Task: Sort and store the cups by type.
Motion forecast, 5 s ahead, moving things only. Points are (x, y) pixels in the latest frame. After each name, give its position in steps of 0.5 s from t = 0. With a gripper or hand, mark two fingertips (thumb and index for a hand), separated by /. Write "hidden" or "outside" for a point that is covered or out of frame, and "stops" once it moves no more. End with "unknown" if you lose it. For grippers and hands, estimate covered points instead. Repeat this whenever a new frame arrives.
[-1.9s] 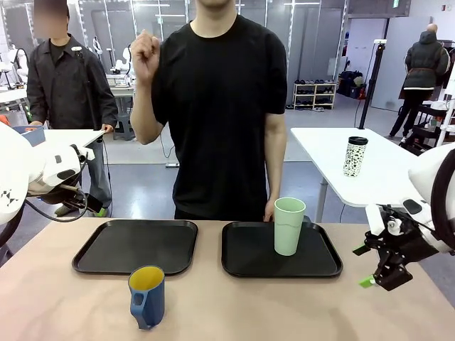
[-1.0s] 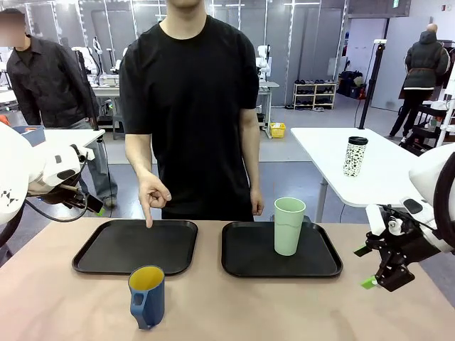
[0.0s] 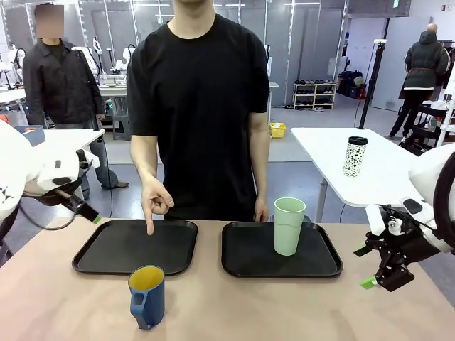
hand on the left: (172, 206)/(150, 234) (178, 206)/(156, 233) (181, 205)/(160, 232) (183, 205)/(161, 230) (184, 205)/(162, 230) (184, 204)/(163, 230) (185, 203)/(164, 229) (186, 203)/(165, 229) (186, 204)/(166, 229) stops
hand on the right: (257, 220)/(263, 222) (263, 221)/(269, 223) stops
robot's left gripper: (93, 222)/(74, 206) (63, 234)/(66, 207) (49, 242)/(63, 213) (48, 243)/(62, 214) (62, 259)/(77, 230) (71, 284)/(89, 253) (87, 288)/(107, 259) (91, 279)/(110, 253) (92, 280)/(112, 253) (107, 289)/(126, 264) (114, 302)/(134, 276)

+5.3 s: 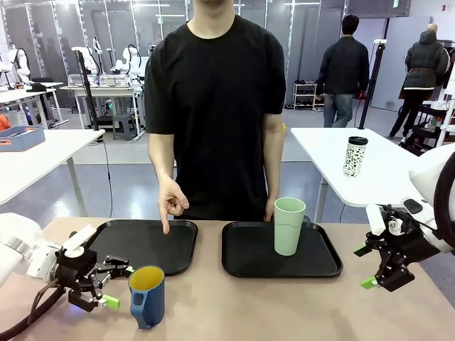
blue mug with yellow interior: (146, 296) (146, 296) (146, 296) (146, 296) (146, 296) (144, 287) (139, 273) (134, 258) (129, 245) (129, 240) (132, 220)
hand on the left: (187, 207)/(166, 233) (185, 208)/(164, 234) (185, 209)/(164, 234) (185, 208)/(164, 234) (186, 208)/(165, 234) (183, 210)/(165, 231) (177, 213)/(165, 227) (171, 217)/(166, 223) stops
robot's left gripper: (120, 305)/(139, 278) (128, 308)/(148, 281) (137, 307)/(156, 281) (142, 312)/(162, 285) (147, 313)/(166, 287) (158, 309)/(170, 294) (154, 308)/(169, 288) (143, 273)/(155, 254) (138, 256)/(148, 237) (140, 257)/(150, 238) (142, 228)/(149, 213)

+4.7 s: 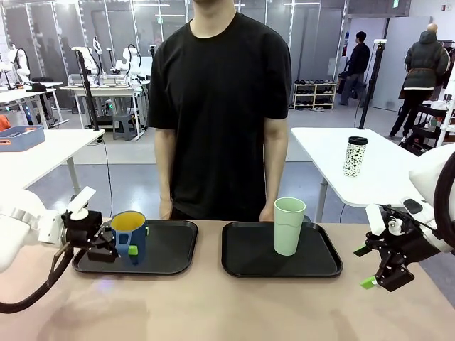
blue mug with yellow interior: (129, 237) (133, 208) (133, 212) (134, 215) (134, 219) (136, 224) stops
robot's left gripper: (139, 250)/(149, 232) (144, 215)/(150, 201) (143, 211)/(148, 199) (143, 219)/(148, 206) (145, 228)/(150, 215) (147, 233)/(151, 220) (146, 234)/(150, 221) (143, 236)/(149, 220) (142, 236)/(149, 219) (134, 236)/(140, 220) (120, 242)/(125, 225)

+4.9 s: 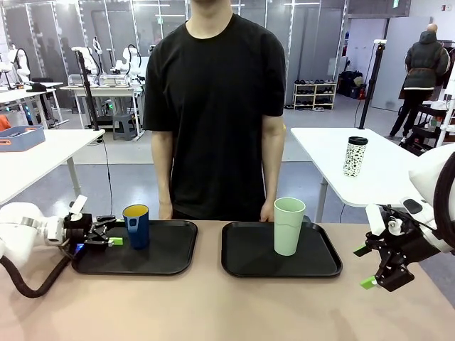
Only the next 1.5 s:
hand on the left: (171, 218)/(166, 226) (166, 218)/(162, 226) (161, 218)/(157, 225) (153, 217)/(149, 224)
hand on the right: (261, 222)/(267, 226) (255, 222)/(262, 226) (249, 222)/(257, 226) (242, 221)/(250, 224)
robot's left gripper: (124, 242)/(129, 225) (104, 238)/(108, 220) (94, 228)/(97, 209) (89, 227)/(89, 208)

